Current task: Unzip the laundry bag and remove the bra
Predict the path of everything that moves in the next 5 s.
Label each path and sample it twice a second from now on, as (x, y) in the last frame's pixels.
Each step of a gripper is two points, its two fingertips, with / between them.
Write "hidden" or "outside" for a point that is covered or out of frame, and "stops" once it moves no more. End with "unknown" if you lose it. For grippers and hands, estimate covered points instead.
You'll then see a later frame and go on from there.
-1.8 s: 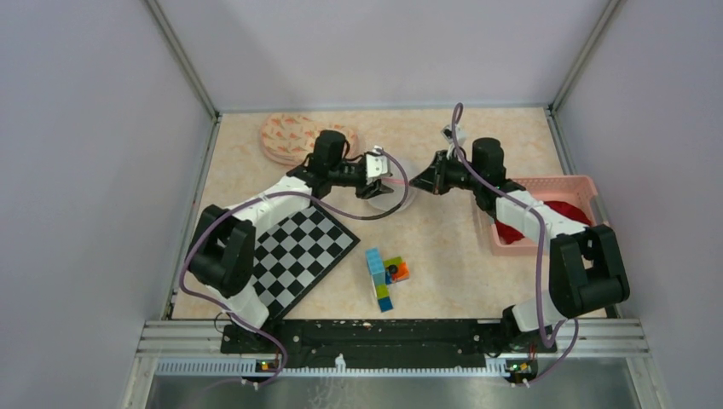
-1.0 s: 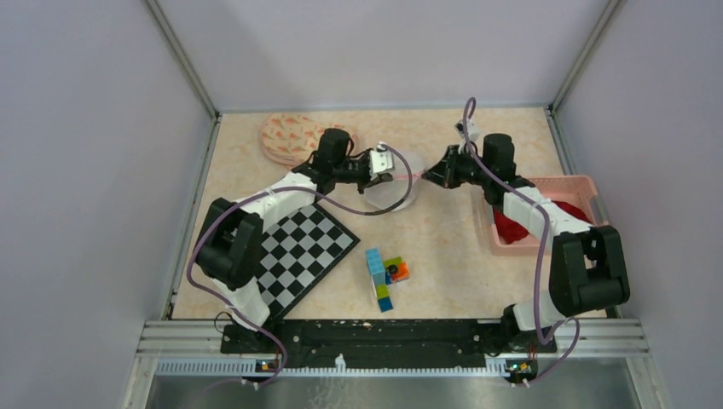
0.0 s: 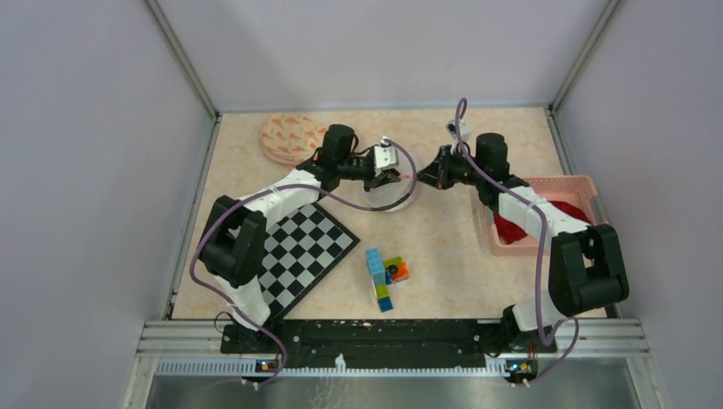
white mesh laundry bag with pink trim: (392, 182) (393, 178) (394, 179) (394, 183) (394, 184) (392, 183) (392, 183) (394, 190) (396, 196) stops
robot's left gripper: (400, 176)/(400, 179) (395, 181)/(395, 181) (388, 195)/(389, 200) (364, 165)/(374, 187) (361, 164)/(374, 170) (373, 167)/(383, 169) (385, 164)/(393, 171) (401, 169)/(406, 182) (403, 171)/(407, 185) (375, 172)/(384, 179) (375, 183)/(384, 188)
robot's right gripper: (415, 176)/(415, 176) (422, 175)/(423, 175) (414, 186)/(415, 186) (416, 208)/(416, 208) (417, 211)/(417, 211) (415, 204)/(415, 204) (412, 203)/(414, 202) (422, 195)/(431, 191) (433, 181)/(444, 177) (427, 180)/(437, 177) (427, 180)/(437, 177)

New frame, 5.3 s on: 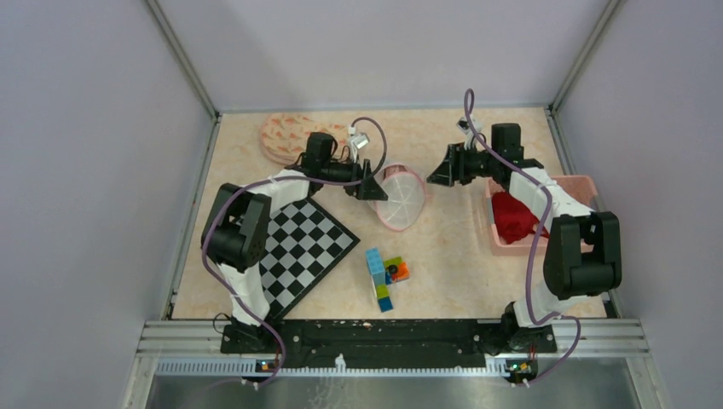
white mesh laundry bag with pink trim: (396, 197) (402, 199) (406, 202) (409, 205) (413, 208) stops
robot's left gripper: (379, 191)/(388, 197) (405, 196)/(409, 206) (425, 199)/(425, 220) (380, 167)/(392, 183) (384, 165)/(398, 178) (386, 170)/(397, 177) (400, 176)/(400, 176) (408, 160)/(408, 160) (406, 149)/(406, 149) (406, 138)/(406, 138) (407, 132)/(407, 132)
robot's right gripper: (427, 179)/(437, 176) (435, 148)/(446, 143) (436, 147)/(447, 143) (423, 172)/(433, 168) (413, 175)/(424, 171) (405, 173)/(417, 169) (411, 174)/(419, 171) (415, 172)/(415, 172) (414, 173)/(415, 173) (411, 173)/(418, 170) (427, 134)/(442, 128)

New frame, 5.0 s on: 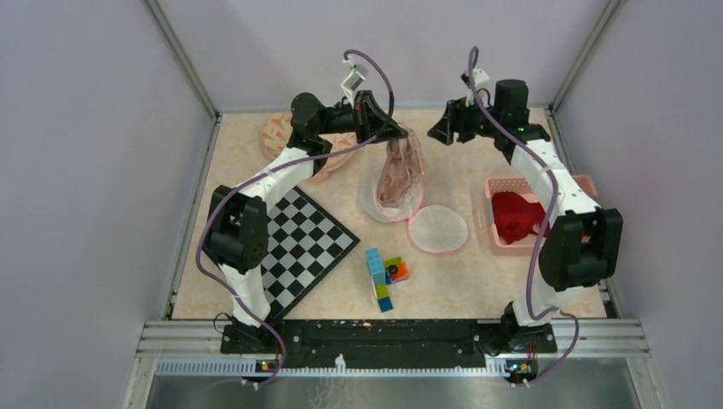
beige-pink bra: (400, 168) (401, 166) (399, 165) (400, 166) (412, 168) (463, 156) (514, 145) (583, 177) (596, 181) (587, 199) (573, 209)
robot's left gripper: (407, 132)/(407, 132) (408, 129)/(408, 129) (408, 128)/(408, 128) (407, 128)/(407, 128) (408, 121)/(402, 137) (387, 98)/(389, 117) (387, 101)/(389, 121) (387, 108)/(389, 126) (386, 112)/(388, 130) stops
robot's right gripper: (429, 132)/(444, 126) (425, 142)/(439, 124) (403, 152)/(418, 128) (399, 142)/(409, 126) (408, 134)/(409, 134) (452, 104)/(453, 104) (541, 106)/(542, 106) (624, 144)/(625, 144) (641, 149)/(642, 149) (638, 158)/(638, 158) (599, 170)/(600, 170)

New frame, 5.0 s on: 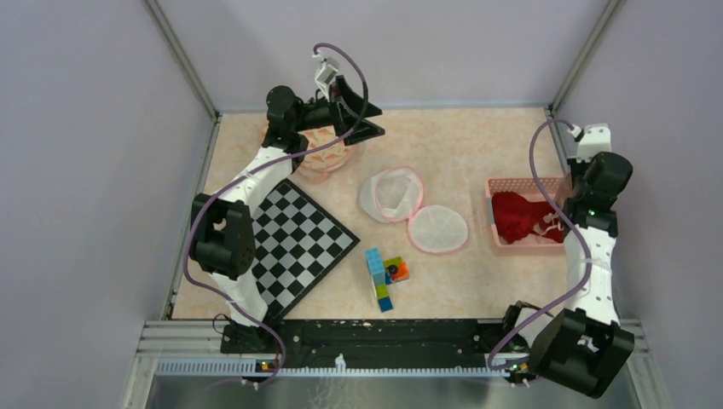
beige-pink bra: (572, 209) (549, 214) (531, 215) (524, 216) (524, 216) (526, 217) (526, 217) (526, 216) (527, 216) (538, 216) (549, 217)
robot's left gripper: (381, 111)/(384, 129) (381, 114)/(384, 131) (381, 114)/(384, 131) (378, 112)/(381, 130) (376, 112)/(380, 130) (373, 118)/(378, 134) (368, 118)/(378, 131) (358, 134)/(374, 146) (354, 167)/(369, 182) (358, 162)/(370, 179) (360, 155)/(373, 170)
robot's right gripper: (595, 170)/(596, 170) (545, 189)/(545, 189) (523, 197)/(530, 195) (498, 199)/(518, 191) (500, 207)/(511, 202) (505, 210)/(514, 206) (496, 197)/(516, 187) (484, 170)/(503, 160) (451, 210)/(464, 198) (459, 242)/(463, 222) (465, 254)/(463, 236)

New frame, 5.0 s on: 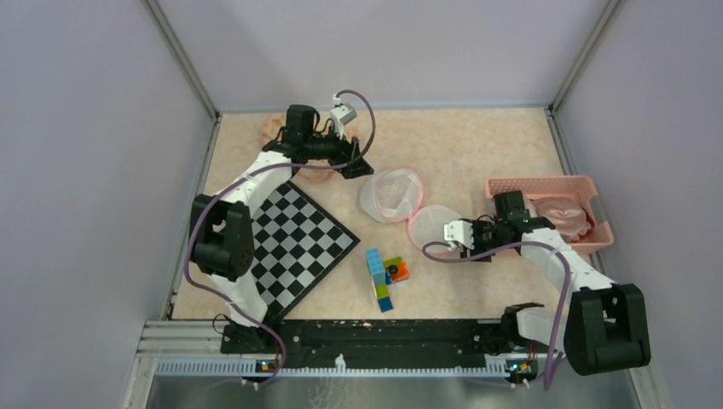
white mesh laundry bag with pink trim: (413, 211) (411, 208) (410, 208) (410, 208) (411, 205) (398, 205) (382, 207) (383, 207) (385, 208) (388, 209) (381, 201)
beige-pink bra: (549, 217) (549, 217) (549, 217) (549, 217) (549, 217) (540, 217) (528, 217) stops
robot's left gripper: (359, 156)/(373, 170) (359, 160)/(374, 171) (353, 161)/(369, 170) (352, 167)/(368, 173) (354, 171)/(370, 176) (360, 172)/(374, 178) (369, 177)/(381, 185) (349, 152)/(361, 159) (353, 152)/(356, 174) (392, 192)/(390, 205) (386, 191)/(386, 191)
robot's right gripper: (465, 254)/(463, 236) (461, 235)/(461, 233) (461, 241)/(459, 221) (459, 243)/(459, 227) (458, 227)/(458, 227) (445, 205)/(445, 205) (423, 194)/(423, 193) (423, 207)/(423, 207) (419, 206)/(419, 206) (416, 205)/(416, 205) (418, 196)/(421, 189)

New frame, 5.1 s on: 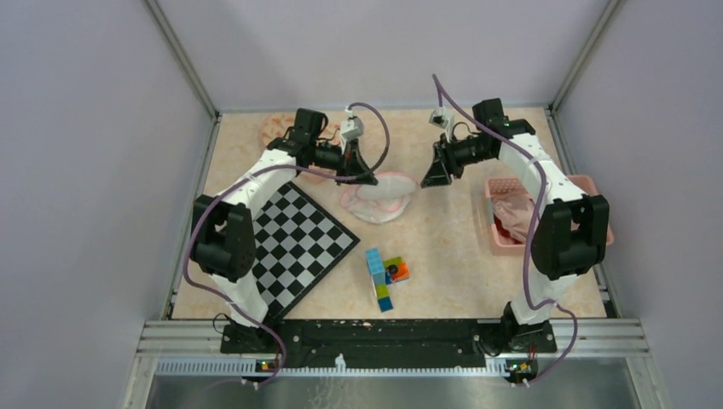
robot's left gripper: (379, 183)/(379, 183) (376, 188)/(376, 188) (369, 177)/(369, 177) (369, 174)/(369, 174) (363, 157)/(366, 165) (351, 158)/(358, 172) (353, 168)/(360, 180) (358, 173)/(363, 178) (363, 167)/(364, 168) (365, 158)/(372, 171) (374, 160)/(375, 169)
robot's right gripper: (420, 186)/(424, 180) (414, 179)/(418, 174) (417, 184)/(422, 178) (405, 182)/(408, 178) (407, 183)/(407, 183) (398, 186)/(398, 186) (396, 190)/(396, 190) (393, 185)/(393, 185) (391, 180)/(392, 179) (389, 187)/(389, 187) (390, 188)/(390, 188)

